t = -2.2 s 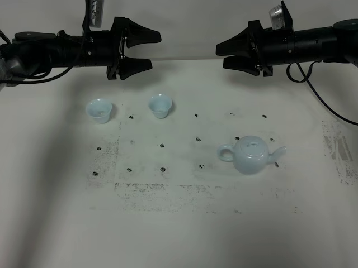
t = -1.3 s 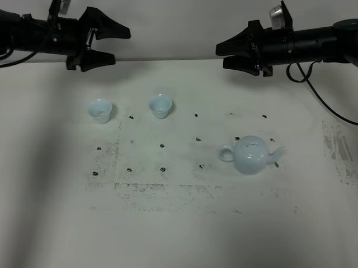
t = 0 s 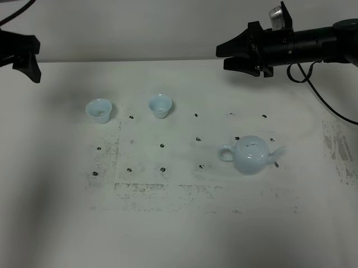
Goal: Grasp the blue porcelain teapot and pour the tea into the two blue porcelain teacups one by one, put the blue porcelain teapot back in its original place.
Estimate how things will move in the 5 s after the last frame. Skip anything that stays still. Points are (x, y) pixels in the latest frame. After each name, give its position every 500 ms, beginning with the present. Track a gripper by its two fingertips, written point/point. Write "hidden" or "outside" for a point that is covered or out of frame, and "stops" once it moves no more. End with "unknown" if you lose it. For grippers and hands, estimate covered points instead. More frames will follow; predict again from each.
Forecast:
left gripper: (38, 82)/(0, 82) (6, 185)/(0, 185) outside outside outside outside outside outside outside outside outside
right gripper: (216, 51)/(224, 64) (216, 51)/(224, 64) (216, 51)/(224, 64) (216, 51)/(224, 64) (221, 55)/(231, 66) (233, 60)/(250, 64) (234, 73)/(256, 73) (224, 94)/(247, 94) (214, 115)/(237, 115) (208, 131)/(231, 131) (205, 141)/(227, 140)

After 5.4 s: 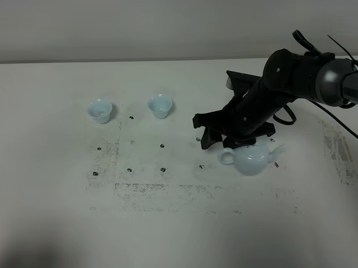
blue porcelain teapot: (251, 156) (255, 158) (257, 159) (257, 159) (257, 159) (257, 159) (258, 159) (260, 160) stops
right gripper: (204, 148)/(225, 147) (207, 158)/(229, 157) (203, 161)/(226, 159) (197, 156)/(219, 154) (204, 149)/(221, 151) (211, 159)/(227, 162) (217, 172)/(234, 174) (229, 181)/(246, 180) (241, 187)/(258, 185) (253, 174)/(271, 171) (294, 153)/(320, 148)

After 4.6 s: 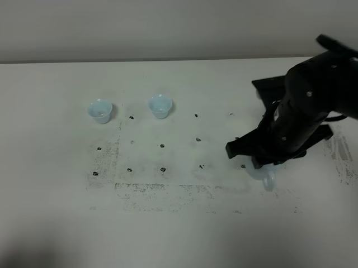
right gripper: (257, 168)/(275, 165) (309, 148)/(337, 142) (281, 148)/(313, 137) (279, 180)/(311, 171) (266, 177)/(297, 171) (261, 179)/(292, 175) (259, 182)/(288, 177) (259, 186)/(286, 181) (261, 186)/(283, 182) (265, 183)/(282, 180) (269, 180)/(282, 177)

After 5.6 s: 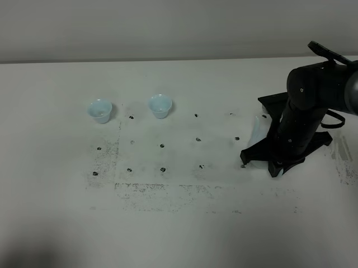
blue porcelain teapot: (266, 149) (265, 123) (224, 86) (169, 82) (151, 96) (140, 103) (139, 106) (140, 108) (142, 110) (144, 111) (141, 105)
right gripper: (274, 176)/(282, 174) (278, 152)/(286, 149) (242, 113)/(247, 110) (191, 103)/(195, 99) (173, 109)/(176, 104) (163, 113)/(165, 108) (162, 114)/(164, 109) (164, 114)/(165, 108) (166, 113)/(167, 108) (168, 113)/(168, 107) (165, 105)/(165, 100)

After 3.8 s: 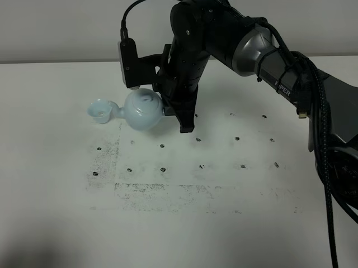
blue porcelain teapot: (142, 109) (143, 110) (143, 108) (134, 96) (116, 81) (117, 79) (122, 77) (126, 76) (127, 76) (126, 73) (123, 61)
right gripper: (166, 113)/(166, 108) (167, 113)/(167, 107) (167, 109)/(167, 104) (157, 96)/(157, 91) (139, 84)/(139, 78) (140, 80)/(140, 74) (144, 75)/(144, 70) (147, 73)/(146, 68) (149, 76)/(149, 70) (149, 76)/(149, 70) (143, 68)/(144, 63)

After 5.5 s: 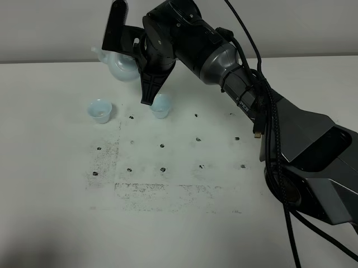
blue porcelain teapot: (123, 63) (120, 59) (121, 63) (123, 67) (124, 71) (124, 75) (124, 78) (124, 80) (125, 79) (125, 78) (121, 79)
right gripper: (144, 70)/(145, 65) (140, 68)/(142, 63) (142, 69)/(143, 64) (144, 70)/(144, 65) (145, 71)/(144, 66) (144, 73)/(143, 68) (144, 74)/(143, 70) (144, 75)/(142, 70) (143, 73)/(141, 69) (143, 72)/(141, 68) (139, 72)/(136, 68)

